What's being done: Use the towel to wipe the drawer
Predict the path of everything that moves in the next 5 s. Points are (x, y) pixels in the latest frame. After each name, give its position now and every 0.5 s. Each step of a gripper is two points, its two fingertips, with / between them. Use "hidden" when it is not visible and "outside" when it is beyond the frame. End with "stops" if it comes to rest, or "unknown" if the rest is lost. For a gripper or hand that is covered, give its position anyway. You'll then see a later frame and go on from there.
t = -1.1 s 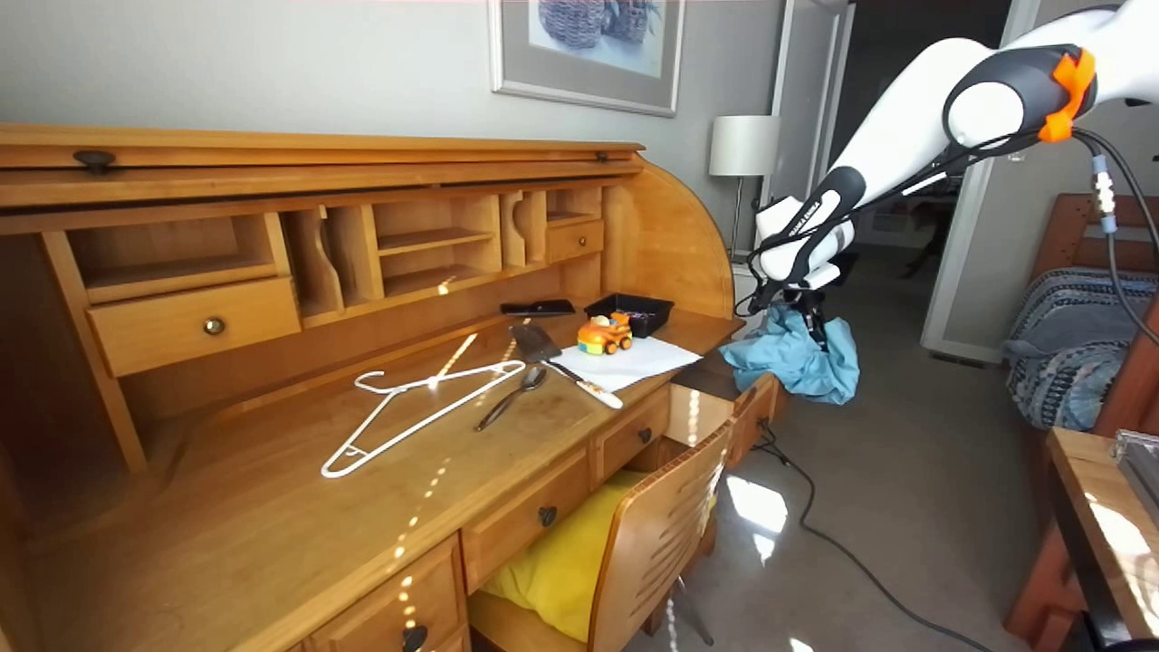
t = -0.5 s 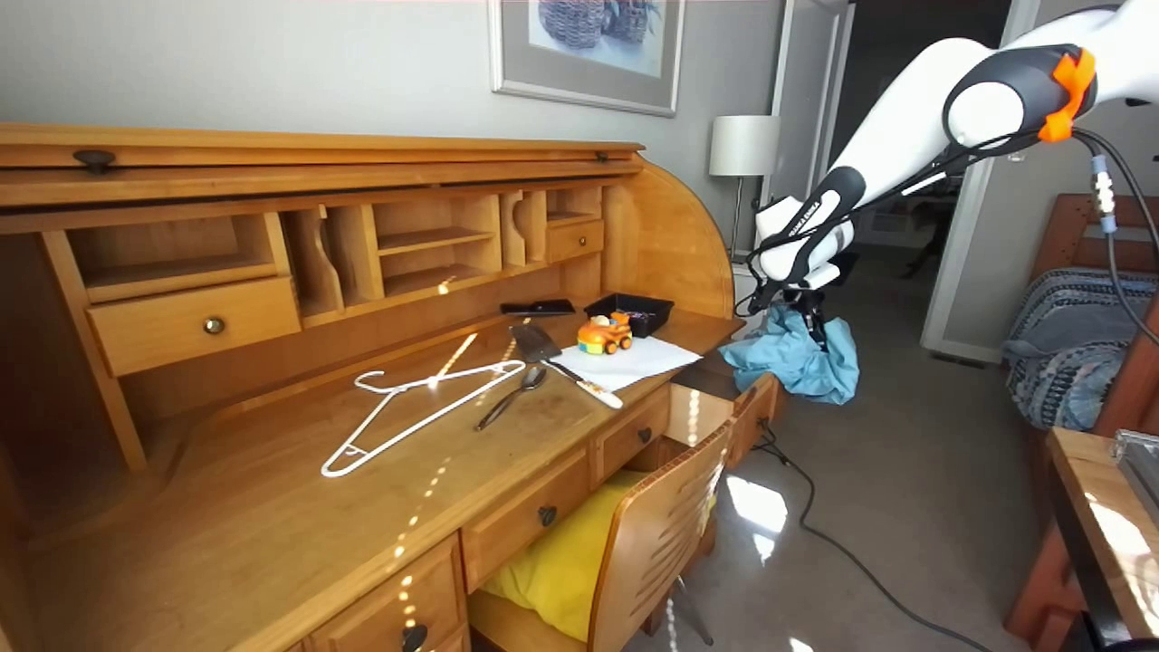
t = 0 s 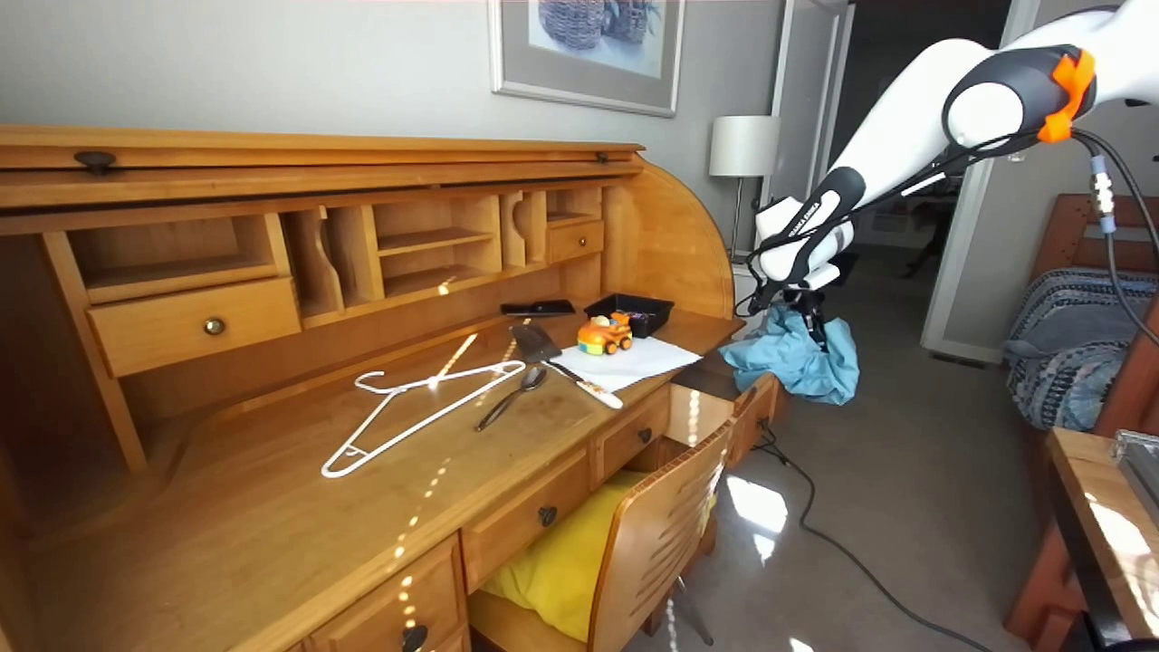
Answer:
light blue towel: (795, 355) (788, 359) (780, 364) (771, 372) (781, 367) (790, 361) (786, 365) (783, 369) (789, 355) (767, 340) (728, 326)
gripper: (827, 350)/(828, 348) (809, 353)/(809, 352) (786, 356)/(785, 354) (773, 366)/(772, 364) (795, 355)/(794, 353) (812, 343)/(811, 342) (783, 369)/(781, 367) (790, 362)/(788, 360) (818, 341)/(817, 339) (772, 316)/(771, 314) (733, 284)/(731, 283)

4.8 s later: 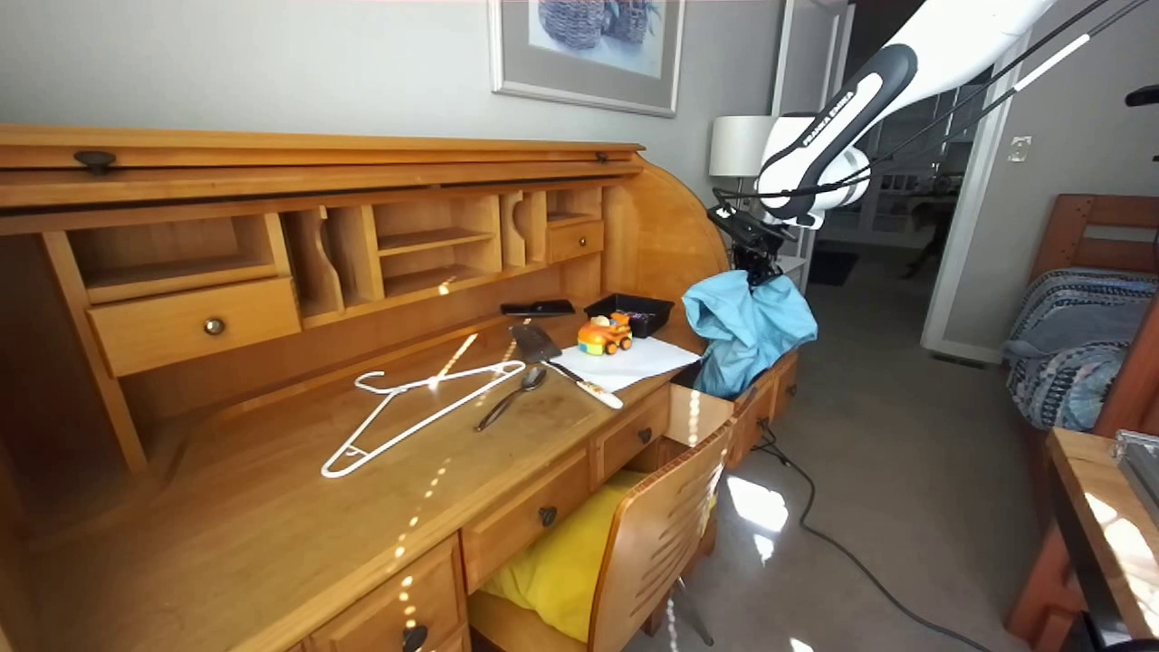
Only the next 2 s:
light blue towel: (746, 328) (701, 323) (655, 318) (650, 351) (652, 360)
gripper: (747, 295)/(745, 294) (707, 273)/(705, 271) (645, 267)/(642, 265) (660, 306)/(642, 292) (723, 299)/(694, 274)

